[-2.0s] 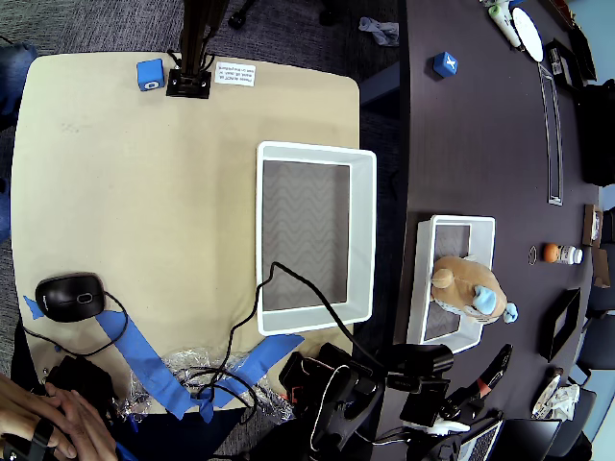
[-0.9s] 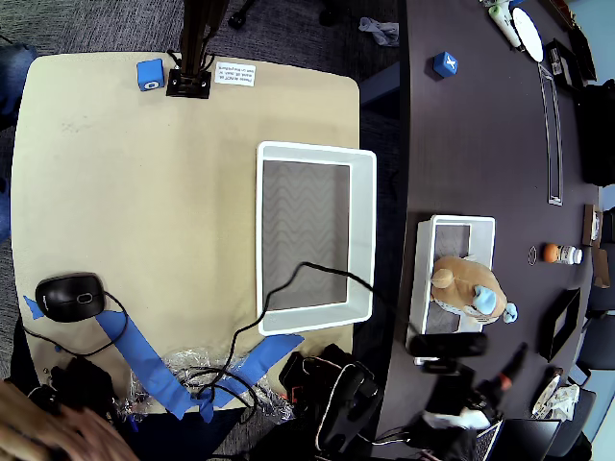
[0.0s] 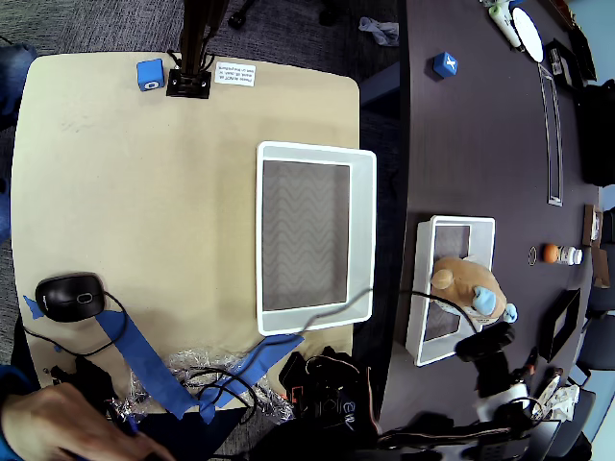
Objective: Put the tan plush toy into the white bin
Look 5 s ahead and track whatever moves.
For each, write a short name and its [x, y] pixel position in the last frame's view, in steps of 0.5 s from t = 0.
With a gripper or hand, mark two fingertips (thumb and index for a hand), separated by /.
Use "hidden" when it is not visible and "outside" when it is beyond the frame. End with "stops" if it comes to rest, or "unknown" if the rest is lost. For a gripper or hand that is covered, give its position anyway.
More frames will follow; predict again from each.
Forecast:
tan plush toy: [470, 288] [470, 288] [470, 288] [471, 285] [470, 286] [474, 290] [495, 292] [476, 287] [397, 270] [352, 259] [338, 252]
black robot gripper: [488, 333]/[536, 344] [491, 312]/[543, 322] [480, 292]/[523, 294] [476, 282]/[512, 275] [475, 283]/[493, 276] [479, 288]/[493, 282] [500, 301]/[516, 298] [482, 303]/[501, 300] [407, 289]/[429, 282] [361, 276]/[382, 267] [346, 266]/[365, 256]
human hand on the left: [96, 459]/[169, 457] [101, 444]/[169, 424] [108, 407]/[186, 363] [130, 377]/[204, 329] [124, 390]/[174, 349] [92, 427]/[146, 396] [46, 439]/[86, 416] [15, 437]/[41, 414] [6, 414]/[17, 377] [2, 390]/[9, 348] [2, 373]/[8, 330]
human hand on the right: outside [175, 459]/[159, 434] [183, 457]/[173, 403] [199, 451]/[190, 401] [193, 452]/[184, 400] [165, 455]/[152, 403] [102, 453]/[85, 399] [50, 441]/[37, 388] [17, 416]/[17, 367] [3, 389]/[12, 346] [2, 372]/[14, 331]

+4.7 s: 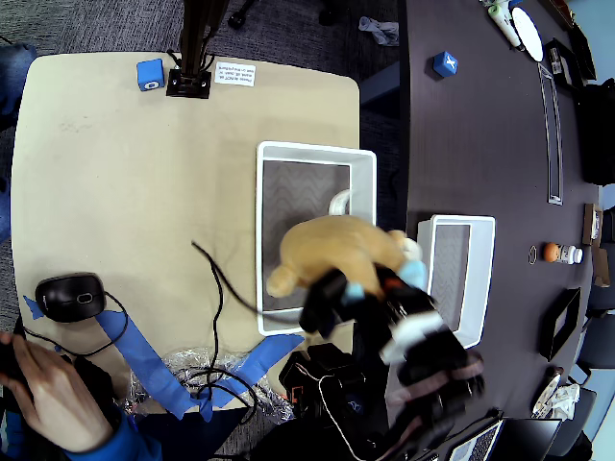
tan plush toy: [343, 256] [334, 249] [326, 241] [319, 235] stops
black robot gripper: [351, 272]/[371, 261] [343, 263]/[362, 252] [336, 254]/[352, 243] [328, 248]/[345, 234] [329, 257]/[357, 227] [367, 287]/[418, 245] [403, 314]/[464, 292] [438, 340]/[511, 339] [446, 342]/[519, 344] [447, 333]/[511, 332] [449, 325]/[494, 320]
human hand on the left: [2, 380]/[10, 338] [2, 368]/[7, 324] [1, 356]/[5, 311] [1, 352]/[4, 308] [1, 386]/[8, 347] [4, 416]/[15, 379] [15, 420]/[35, 395] [27, 425]/[54, 412] [37, 421]/[56, 409] [39, 412]/[56, 405] [36, 404]/[56, 405]
human hand on the right: [2, 378]/[14, 337] [2, 367]/[14, 327] [2, 356]/[14, 318] [2, 354]/[14, 317] [4, 388]/[12, 348] [13, 419]/[17, 371] [30, 427]/[30, 379] [47, 435]/[43, 387] [50, 434]/[45, 386] stops

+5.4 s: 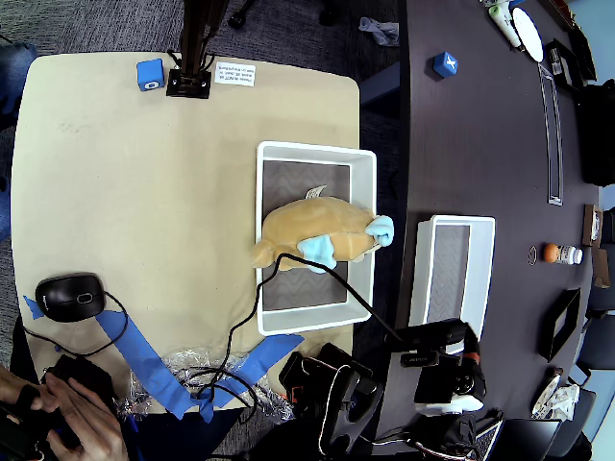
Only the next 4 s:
human hand on the left: [35, 405]/[55, 402] [25, 398]/[49, 395] [2, 397]/[11, 388] [14, 393]/[24, 370] [19, 396]/[32, 373] outside outside outside outside
human hand on the right: [50, 433]/[45, 384] [51, 434]/[54, 377] [58, 446]/[71, 386] [186, 420]/[215, 412] [187, 420]/[216, 411] [187, 421]/[216, 411] [188, 421]/[217, 411] outside outside

